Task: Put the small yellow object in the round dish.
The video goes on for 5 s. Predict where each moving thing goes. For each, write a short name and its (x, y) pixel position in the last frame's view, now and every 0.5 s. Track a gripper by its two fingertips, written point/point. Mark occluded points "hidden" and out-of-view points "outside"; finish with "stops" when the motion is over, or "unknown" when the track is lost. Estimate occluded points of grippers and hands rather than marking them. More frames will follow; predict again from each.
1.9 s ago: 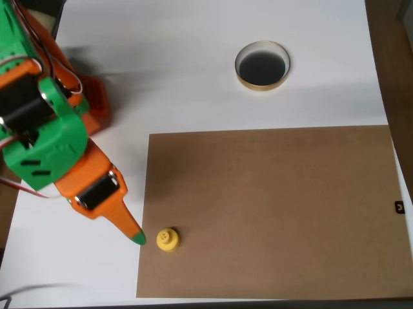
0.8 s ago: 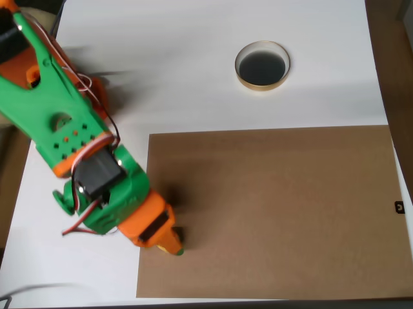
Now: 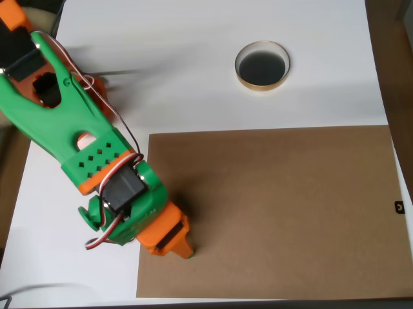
small yellow peg: hidden hidden hidden (174, 219) (204, 167) (234, 111) (253, 76) (263, 58) (264, 58) (263, 61) hidden
gripper: (163, 228)/(185, 252) (164, 235)/(182, 255) (162, 235)/(170, 245) (167, 216)/(177, 224) (204, 150)/(216, 153) (229, 108)/(242, 107) (242, 80)/(254, 77) (257, 66)/(268, 62) (257, 63)/(271, 59) (261, 68)/(290, 61) (262, 115)/(296, 114)

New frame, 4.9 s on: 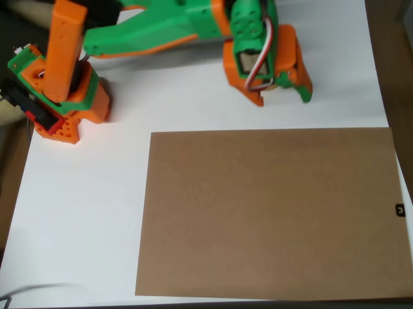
gripper: (267, 103)/(300, 100) (224, 173)/(260, 183) (175, 202)/(201, 225) (143, 205)/(166, 232) (115, 223)/(125, 257) (99, 217)/(104, 251) (91, 215)/(92, 248) (88, 216)/(85, 247) (87, 212)/(83, 237) (93, 210)/(91, 230) (85, 212)/(77, 234)

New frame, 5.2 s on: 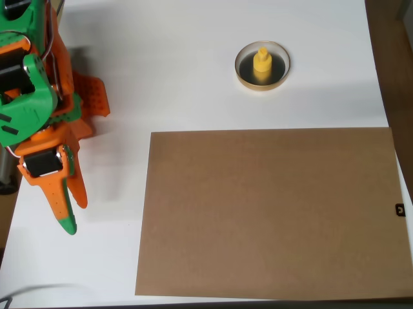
gripper: (84, 212)/(76, 233) (84, 212)/(80, 224) (84, 212)/(82, 216) stops

